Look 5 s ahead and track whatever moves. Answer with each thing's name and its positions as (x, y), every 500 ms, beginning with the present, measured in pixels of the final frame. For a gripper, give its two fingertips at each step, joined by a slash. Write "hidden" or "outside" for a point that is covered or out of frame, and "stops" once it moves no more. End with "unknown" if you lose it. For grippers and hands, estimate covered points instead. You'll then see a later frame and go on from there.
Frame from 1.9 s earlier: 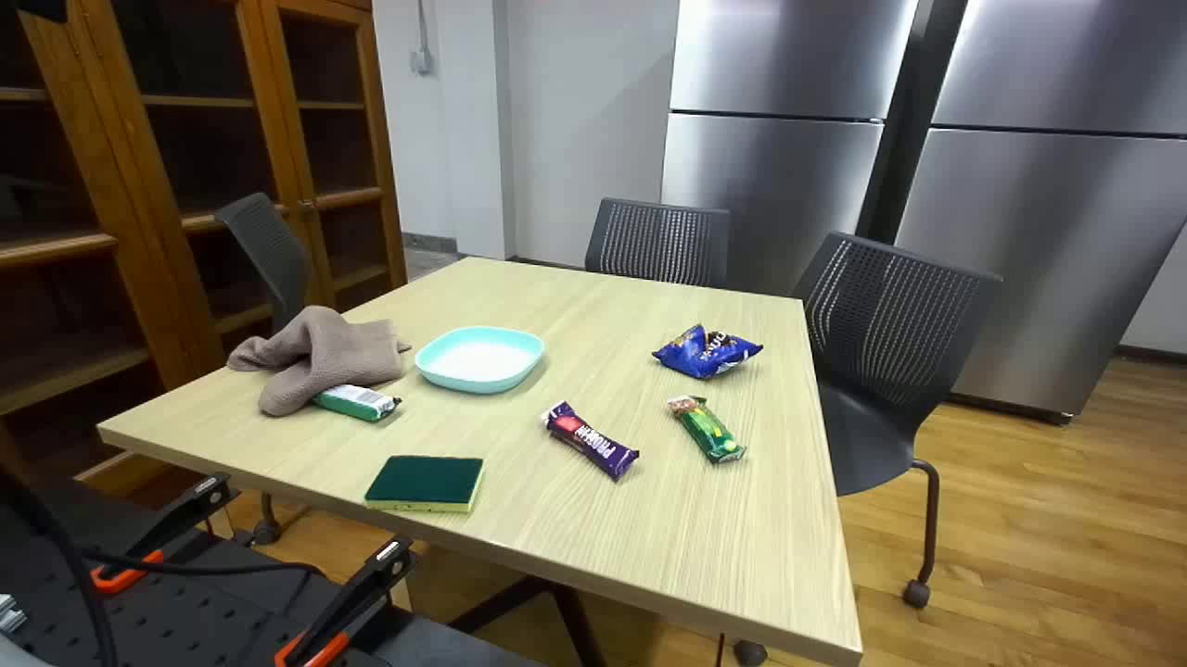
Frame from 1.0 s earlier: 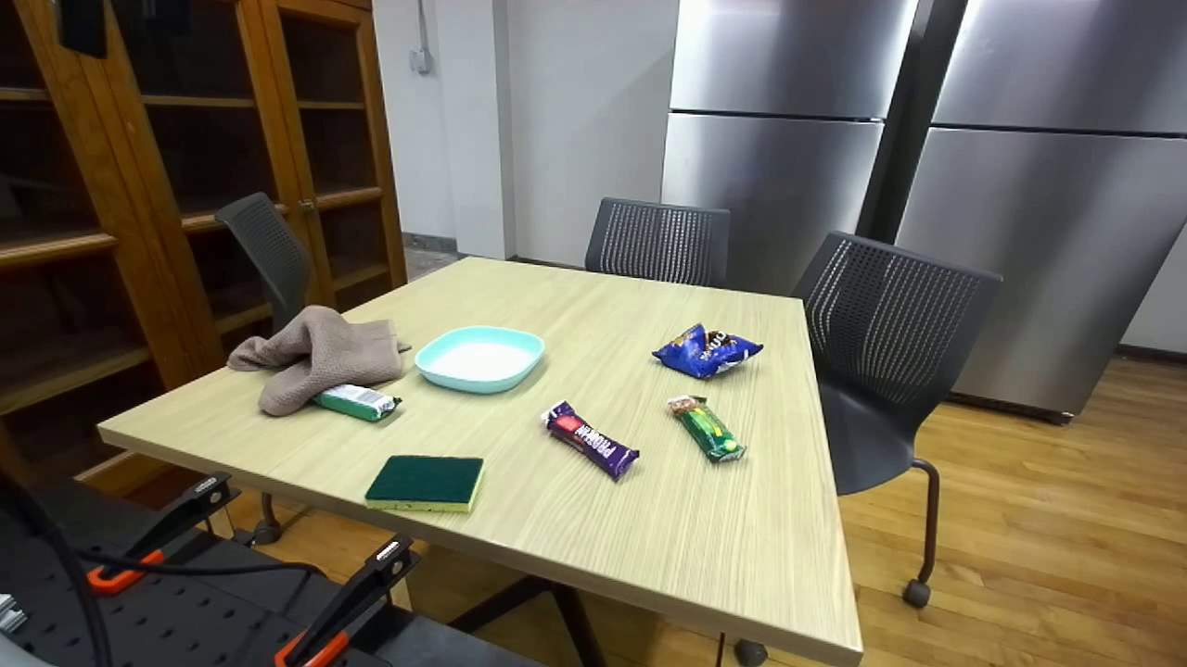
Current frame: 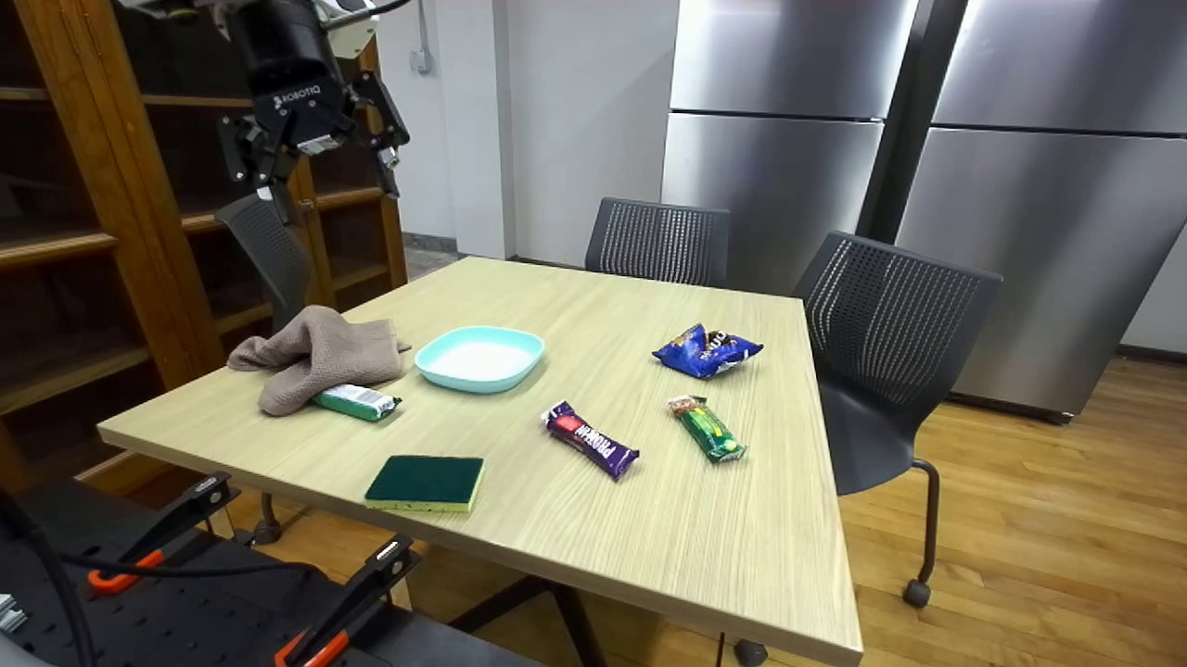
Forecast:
gripper: (394, 197)/(302, 225) (407, 210)/(320, 240) (406, 210)/(319, 240) (403, 230)/(327, 259) (410, 276)/(346, 302) (395, 316)/(336, 339) (396, 348)/(344, 373) (386, 373)/(333, 398) (384, 382)/(333, 409) stops

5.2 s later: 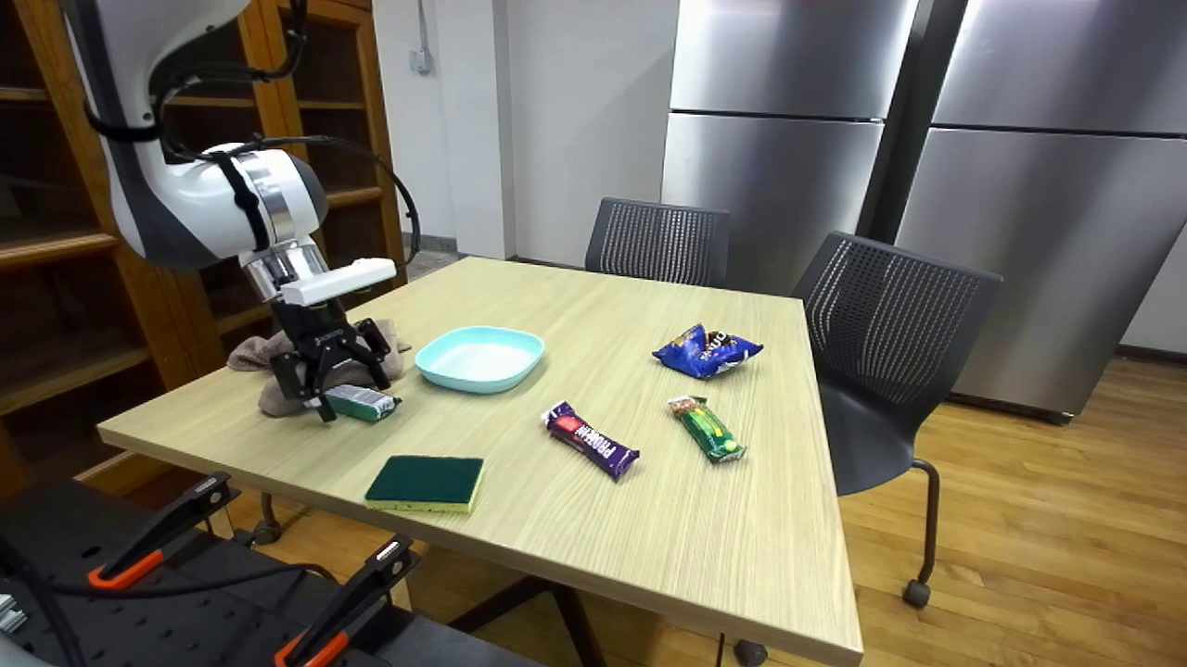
green and white snack bar: (351, 400) (351, 400) (351, 400) (352, 400) (355, 395) (352, 378) (372, 350) (424, 319) (462, 306) (477, 321) (482, 342)
gripper: (382, 389)/(335, 417) (380, 392)/(332, 421) (379, 394)/(331, 423) (375, 395)/(339, 418) (368, 392)/(351, 403) (364, 380)/(345, 391) (377, 349)/(358, 360) (436, 317)/(419, 328) (476, 300)/(459, 310) (488, 319)/(471, 328) (499, 344)/(481, 352)

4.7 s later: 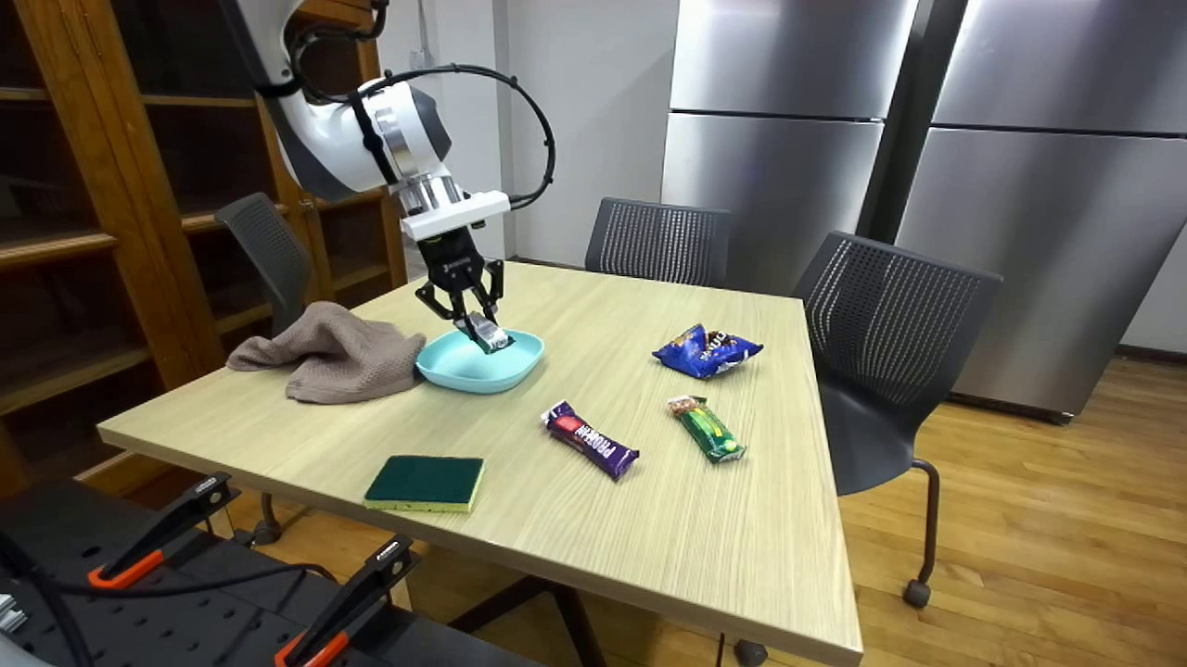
green and white snack bar: (482, 332) (481, 351) (480, 363) stops
gripper: (494, 331)/(476, 340) (499, 349)/(480, 357) (499, 330)/(454, 349) (503, 301)/(452, 321) (519, 303)/(462, 324) (531, 318)/(470, 343) (530, 317)/(470, 343) (530, 316)/(471, 342) (549, 331)/(495, 357) (587, 362)/(532, 386) (608, 392)/(553, 416)

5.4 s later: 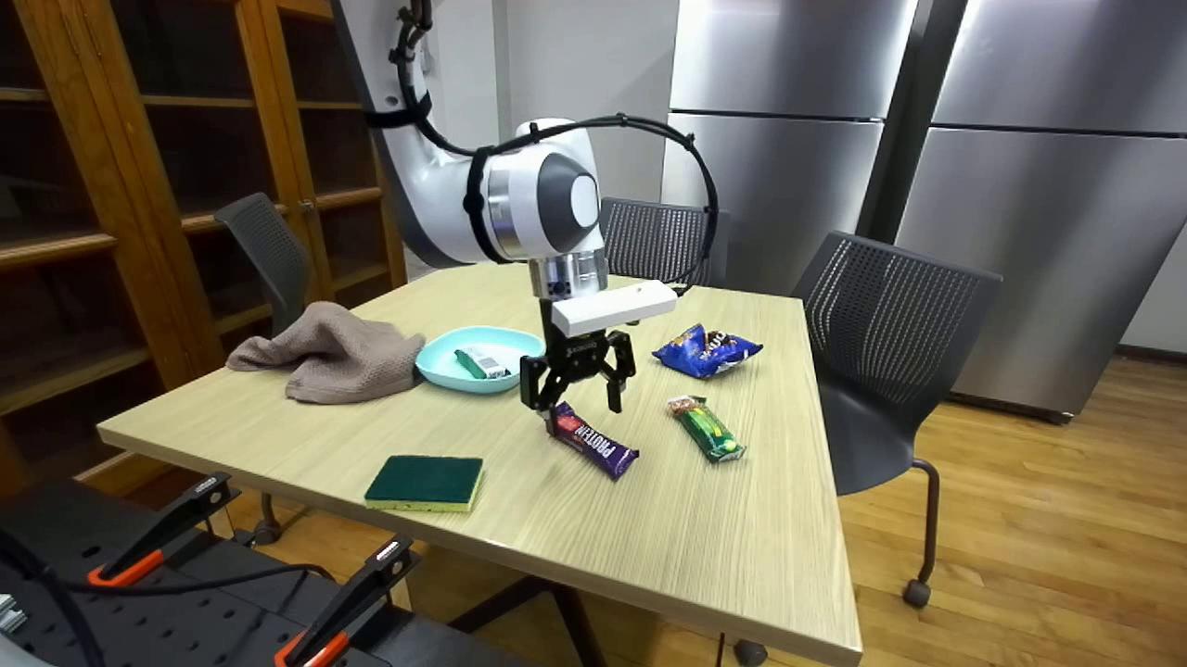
purple protein bar: (590, 441) (591, 441) (593, 441) (594, 420) (581, 374) (556, 341) (533, 336) (510, 331) (502, 334) (504, 350) (504, 350)
gripper: (611, 412)/(557, 435) (616, 422)/(564, 445) (603, 438)/(582, 448) (601, 432)/(594, 435) (590, 373)/(583, 376) (557, 331)/(552, 334) (533, 318)/(527, 321) (516, 332)/(511, 335) (509, 329)/(503, 332) (517, 316)/(492, 333) (540, 309)/(500, 332)

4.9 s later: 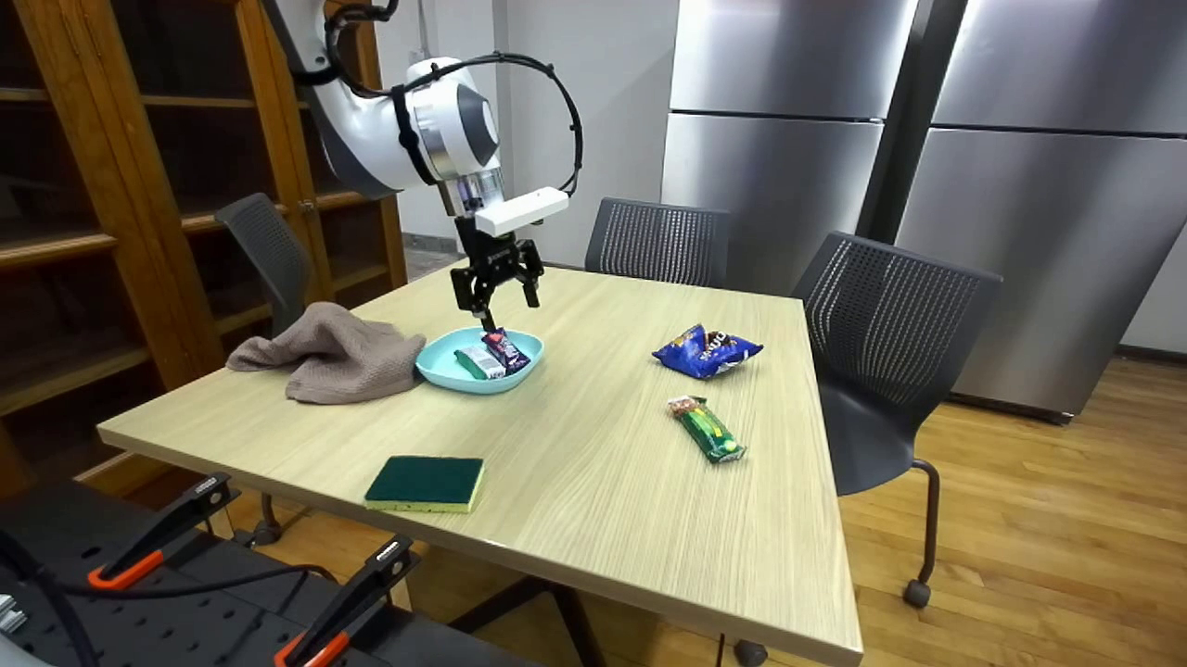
gripper: (531, 308)/(494, 331) (566, 321)/(514, 340) (648, 333)/(586, 347) (718, 344)/(647, 353) (758, 351)/(684, 358) (755, 381)/(687, 386) (744, 405)/(683, 413) (740, 416)/(680, 425) (740, 417)/(681, 426) (724, 427)/(698, 431) (720, 419)/(696, 423)

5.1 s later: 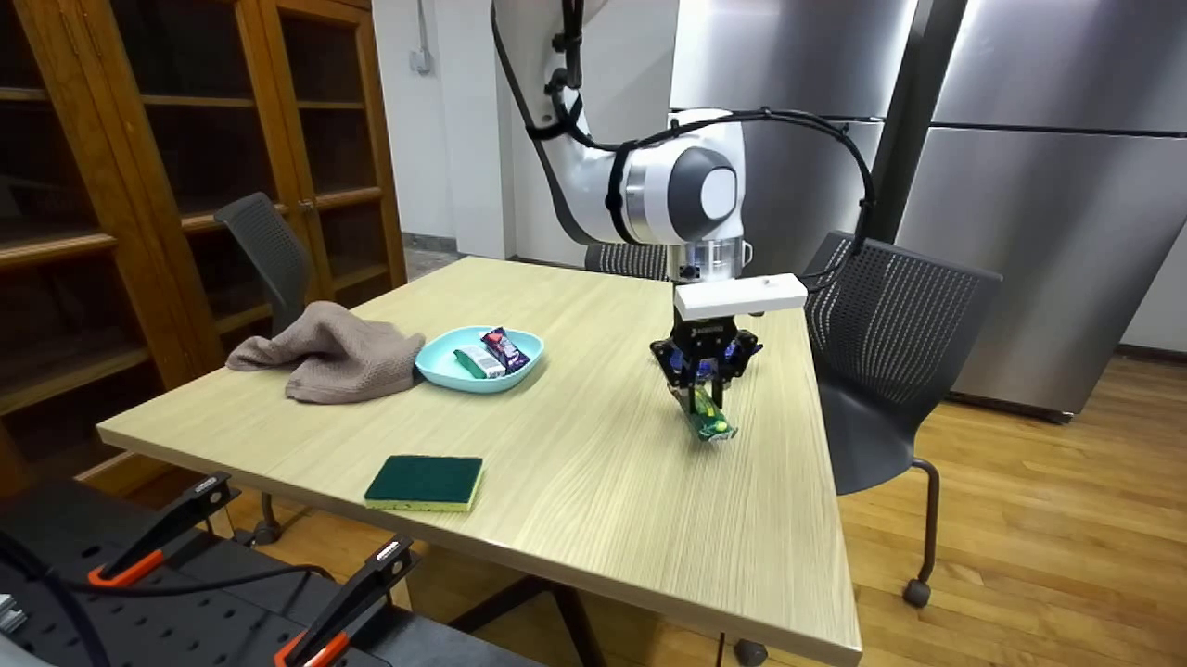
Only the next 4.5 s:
green and yellow granola bar: (703, 411) (650, 361) (580, 338) (506, 331) (468, 335) (464, 334) (461, 340) (456, 349) stops
gripper: (716, 409)/(693, 414) (673, 354)/(651, 361) (592, 329)/(573, 337) (519, 326)/(500, 333) (478, 337)/(456, 340) (475, 331)/(453, 331) (477, 341)/(456, 339) (468, 347)/(446, 346) (487, 338)/(442, 341) (513, 320)/(459, 330)

